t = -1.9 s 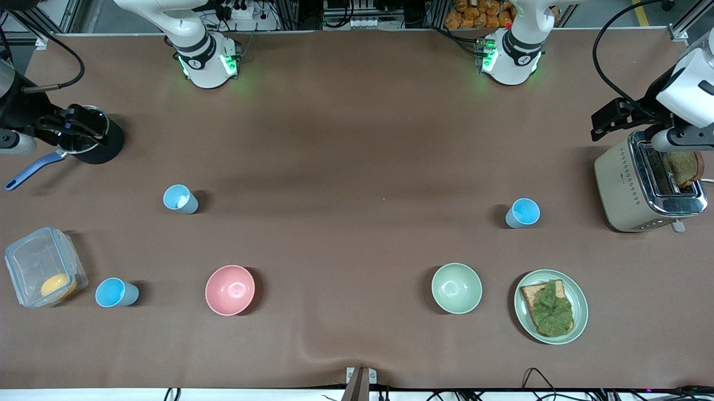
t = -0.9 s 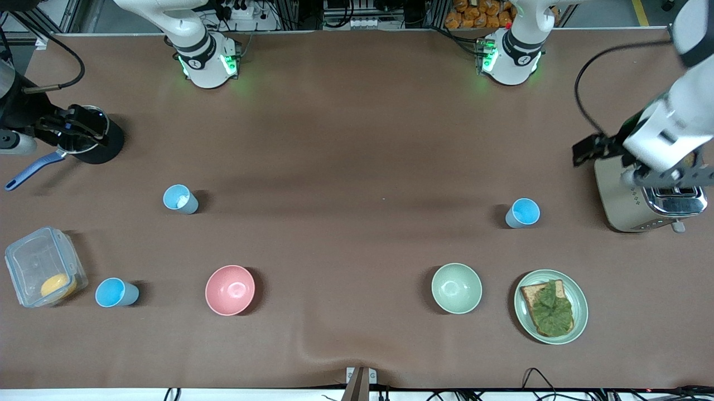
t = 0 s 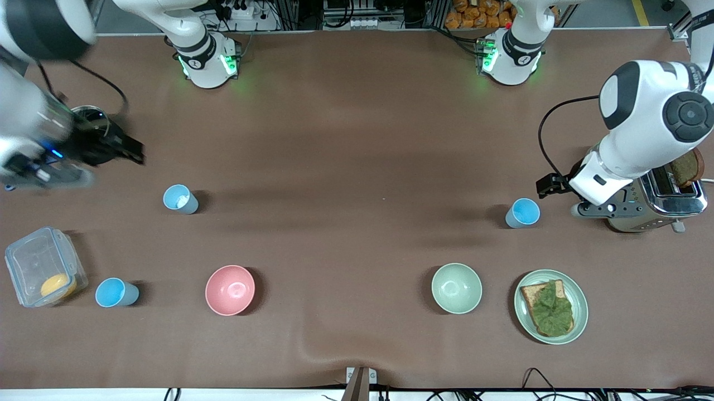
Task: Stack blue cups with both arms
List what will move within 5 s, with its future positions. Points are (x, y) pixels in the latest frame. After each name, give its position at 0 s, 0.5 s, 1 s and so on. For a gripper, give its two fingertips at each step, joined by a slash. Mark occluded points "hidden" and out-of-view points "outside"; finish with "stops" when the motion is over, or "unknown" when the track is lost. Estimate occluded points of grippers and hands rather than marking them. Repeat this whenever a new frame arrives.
pale blue cup: (181, 199) (181, 199) (181, 199) (183, 200) (185, 200) (187, 200) (218, 198) hidden (314, 200) stops
robot's left gripper: (541, 196)/(578, 196) (534, 202)/(569, 203) (523, 215)/(555, 215) (523, 218)/(554, 217) (518, 217)/(548, 217) (523, 218)/(547, 218) (532, 219)/(534, 219) (535, 222)/(536, 222) (546, 224)/(548, 224) (549, 220)/(550, 221) (535, 217)/(536, 217)
robot's right gripper: (100, 162)/(142, 160) (165, 197)/(202, 192) (170, 211)/(203, 208) (171, 201)/(201, 200) (182, 196)/(199, 195) (191, 195)/(192, 195) (208, 192)/(209, 192) (275, 181)/(276, 180) (313, 187)/(314, 187) (321, 192)/(324, 192) (315, 196)/(340, 190)

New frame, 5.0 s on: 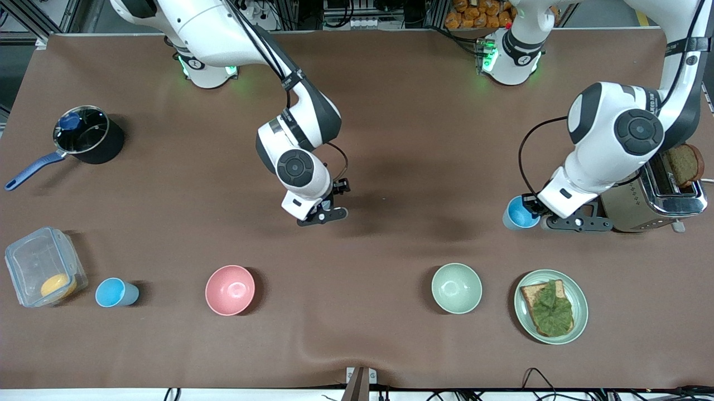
blue cup: (520, 213) (504, 207) (455, 195) (379, 175) (339, 181) (317, 190) stops
robot's left gripper: (534, 216)/(535, 216) (516, 210)/(517, 210) (469, 196)/(470, 196) (391, 174)/(392, 174) (349, 176)/(350, 175) (326, 182)/(327, 182) (327, 187)/(328, 186) (314, 189)/(331, 184) (346, 194)/(379, 178) (410, 195)/(448, 180) (486, 195)/(528, 187)
robot's right gripper: (315, 197)/(341, 191) (282, 200)/(314, 194) (212, 209)/(244, 207) (143, 209)/(179, 210) (124, 186)/(166, 185) (48, 147)/(93, 151) stops

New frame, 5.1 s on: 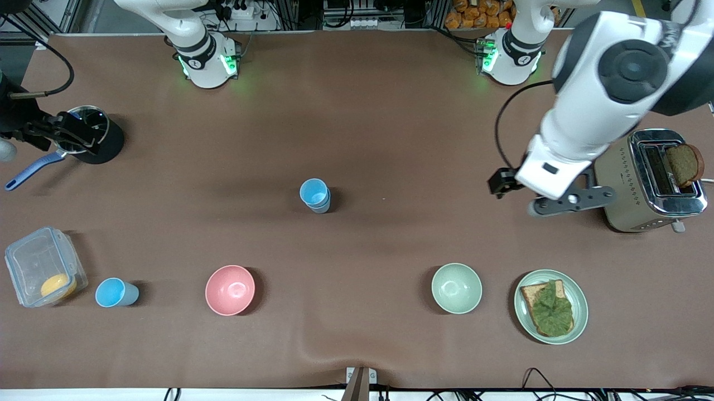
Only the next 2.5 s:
robot's left gripper: (499, 195)/(542, 187) (525, 192)/(567, 186) (531, 193)/(574, 187) (575, 180)/(622, 179) (583, 167)/(631, 166) (587, 148)/(635, 148)

